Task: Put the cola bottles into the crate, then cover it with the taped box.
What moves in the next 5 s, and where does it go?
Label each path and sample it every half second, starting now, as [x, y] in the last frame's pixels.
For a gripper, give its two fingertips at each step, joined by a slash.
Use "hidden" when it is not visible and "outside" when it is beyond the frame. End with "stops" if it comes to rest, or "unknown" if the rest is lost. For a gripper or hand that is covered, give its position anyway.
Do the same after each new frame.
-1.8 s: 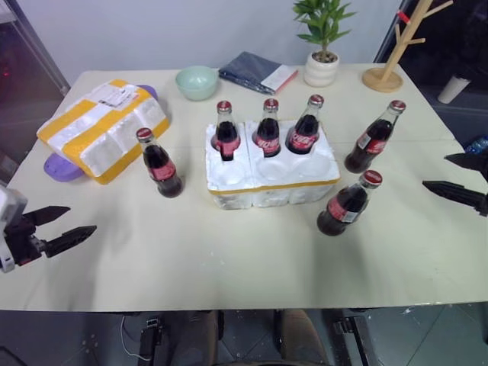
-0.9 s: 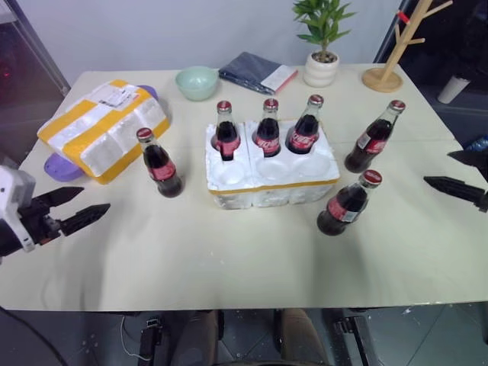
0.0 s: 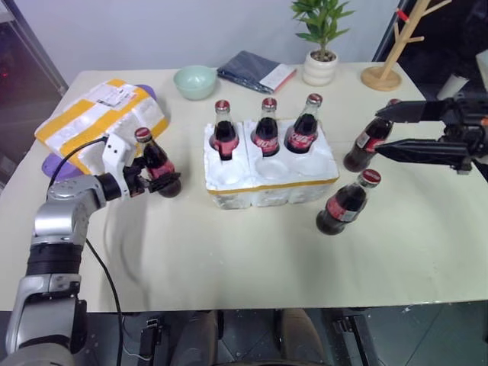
glass cola bottle: [160, 164] [157, 117] [180, 104] [220, 135] [225, 154] [228, 162] stops
glass cola bottle: [348, 204] [348, 204] [348, 204] [348, 204] [348, 204] [348, 204] [348, 204] [348, 195] [352, 149] [356, 104] [296, 136]
left gripper: [159, 156]/[181, 175] [164, 119]/[187, 139] [190, 109]/[210, 132] [225, 137]/[239, 161] [229, 154]/[242, 176] [221, 158]/[226, 186] [217, 162]/[212, 202] [232, 169]/[232, 208] [223, 163]/[227, 201] [215, 157]/[221, 193] [209, 156]/[219, 192]
right gripper: [374, 114]/[374, 149] [372, 122]/[368, 155] [377, 128]/[368, 159] [386, 131]/[371, 159] [386, 135]/[369, 161] [403, 143]/[384, 170] [411, 177]/[387, 198] [375, 202]/[345, 216] [360, 155]/[331, 170] [346, 108]/[316, 124] [294, 133]/[272, 151]

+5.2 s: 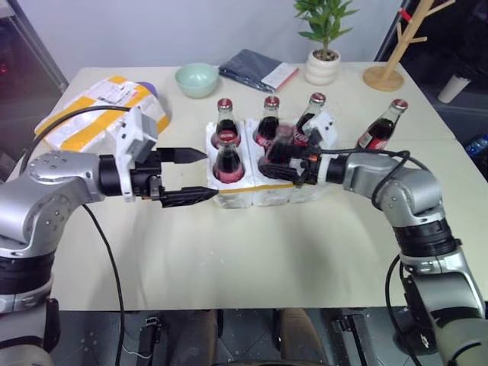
glass cola bottle: [374, 138] [374, 138] [373, 137] [373, 136] [364, 130] [338, 125] [320, 137] [309, 152] [315, 153] stops
left gripper: [208, 156]/[219, 192] [215, 152]/[225, 188] [219, 148]/[229, 184] [218, 146]/[228, 182] [217, 145]/[228, 182] [216, 147]/[227, 182] [210, 149]/[222, 183] [196, 153]/[210, 185] [61, 191]/[75, 198] [65, 159]/[75, 172] [65, 157]/[70, 164]
right gripper: [279, 147]/[261, 168] [363, 147]/[333, 161] [391, 144]/[359, 156] [383, 134]/[354, 146] [367, 125]/[341, 136] [333, 126]/[310, 140] [323, 133]/[302, 152] [325, 141]/[304, 165] [371, 132]/[358, 160] [373, 130]/[363, 167] [391, 131]/[380, 171]

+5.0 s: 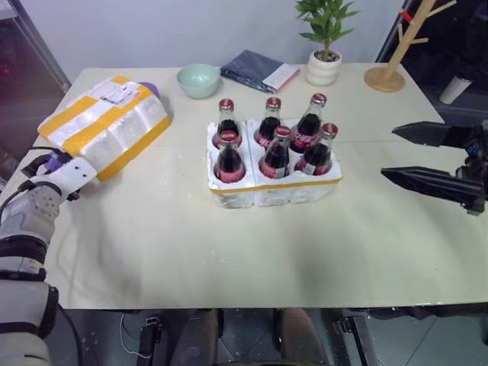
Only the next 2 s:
white foam box with yellow tape: [104, 128] [104, 108] [132, 50] [260, 66] [279, 123]
left gripper: [65, 157]/[70, 164] [64, 144]/[69, 150] [79, 88]/[84, 95] [158, 81]/[160, 89] [188, 120]/[188, 129]
right gripper: [391, 131]/[380, 171] [392, 131]/[381, 171] [389, 131]/[377, 172] [377, 136]/[366, 175] [377, 135]/[364, 170]

